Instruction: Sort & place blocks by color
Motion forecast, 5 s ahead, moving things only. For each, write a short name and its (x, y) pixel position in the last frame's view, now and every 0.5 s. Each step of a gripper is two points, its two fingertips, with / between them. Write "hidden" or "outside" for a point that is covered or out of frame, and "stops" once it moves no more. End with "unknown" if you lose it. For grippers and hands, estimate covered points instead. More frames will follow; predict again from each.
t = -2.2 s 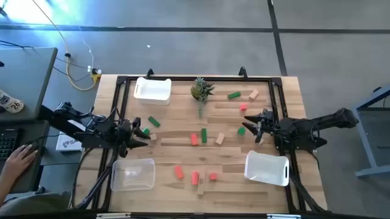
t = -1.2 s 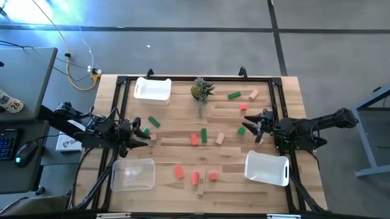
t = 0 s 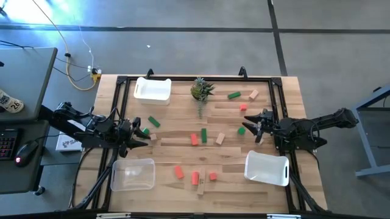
robot's right gripper: (242, 123)/(244, 117) (242, 123)/(244, 117) (242, 123)/(244, 117) (242, 123)/(244, 117) (242, 124)/(243, 119) (247, 118)/(247, 113) (253, 107)/(255, 98) (244, 115)/(251, 110) (239, 127)/(246, 122) (239, 129)/(246, 124) (238, 133)/(246, 128)

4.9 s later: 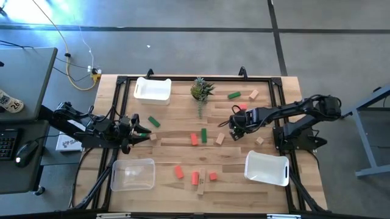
robot's right gripper: (238, 132)/(246, 128) (239, 133)/(244, 129) (240, 133)/(243, 131) (235, 134)/(238, 131) (241, 144)/(245, 142) (252, 158)/(256, 156) (263, 170)/(267, 169) (262, 171)/(268, 169) (257, 168)/(266, 164) (254, 162)/(263, 159) (251, 158)/(260, 154)

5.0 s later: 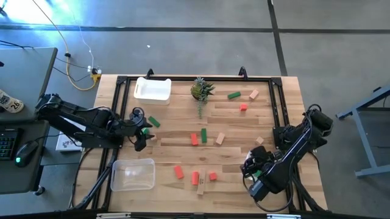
robot's left gripper: (153, 127)/(154, 136) (153, 128)/(156, 136) (153, 129)/(156, 137) (152, 131)/(155, 139) (152, 132)/(155, 140) (155, 131)/(159, 138) (155, 129)/(158, 134) (159, 132)/(161, 135) (173, 113)/(175, 116) (162, 87)/(165, 89) (157, 81)/(160, 83)
robot's right gripper: (251, 158)/(260, 154) (249, 153)/(257, 149) (248, 149)/(256, 145) (247, 148)/(255, 144) (247, 148)/(255, 144) (247, 148)/(255, 144) (247, 148)/(255, 144) (245, 146)/(253, 142) (241, 138)/(249, 133) (241, 131)/(246, 124) (240, 119)/(246, 112)

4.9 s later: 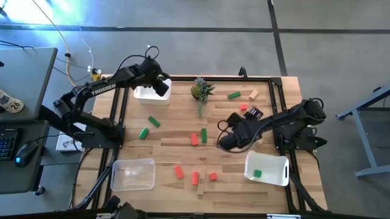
robot's left gripper: (157, 80)/(160, 83) (158, 87)/(161, 90) (156, 87)/(161, 91) (156, 87)/(162, 92) (147, 96)/(152, 101) (144, 107)/(149, 112) stops
robot's right gripper: (240, 121)/(246, 115) (241, 112)/(246, 105) (222, 120)/(228, 114) (206, 126)/(213, 121) (195, 130)/(200, 125) (184, 136)/(188, 129) (186, 139)/(191, 132) (188, 136)/(194, 131) (189, 137)/(196, 133) (190, 141)/(196, 138) (191, 142)/(198, 139)

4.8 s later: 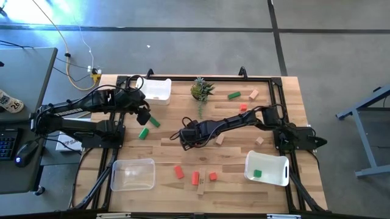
robot's left gripper: (145, 104)/(150, 110) (145, 104)/(150, 110) (146, 106)/(150, 112) (151, 108)/(155, 113) (154, 103)/(159, 106) (157, 106)/(162, 106) (157, 105)/(162, 105) (159, 105)/(163, 106) (161, 104)/(163, 105) (160, 104)/(161, 105) (156, 119)/(156, 120)
robot's right gripper: (192, 141)/(198, 138) (195, 140)/(200, 138) (190, 140)/(192, 137) (176, 127)/(177, 123) (168, 113)/(168, 109) (166, 110)/(166, 106) (162, 110)/(162, 106) (162, 106)/(163, 102) (162, 107)/(163, 103) (162, 108)/(164, 102) (165, 109)/(168, 101)

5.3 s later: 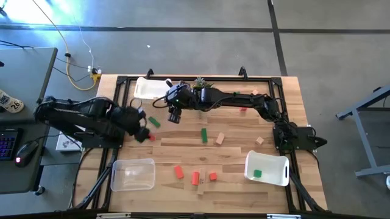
red rectangular block: (149, 136) (134, 162) hidden hidden (147, 178) stops
robot's left gripper: (147, 138)/(148, 138) (133, 160)/(134, 161) (135, 173)/(136, 174) (136, 172)/(138, 176) (141, 168)/(144, 172) (157, 134)/(160, 138) (158, 103)/(162, 108) (158, 99)/(161, 105) stops
robot's right gripper: (168, 106)/(170, 98) (169, 102)/(172, 95) (175, 102)/(178, 95) (181, 108)/(183, 100) (188, 114)/(190, 106) (195, 114)/(198, 107) (198, 117)/(203, 112) (197, 124)/(204, 120) (199, 135)/(206, 132) (201, 137)/(208, 135) (205, 139)/(207, 138)

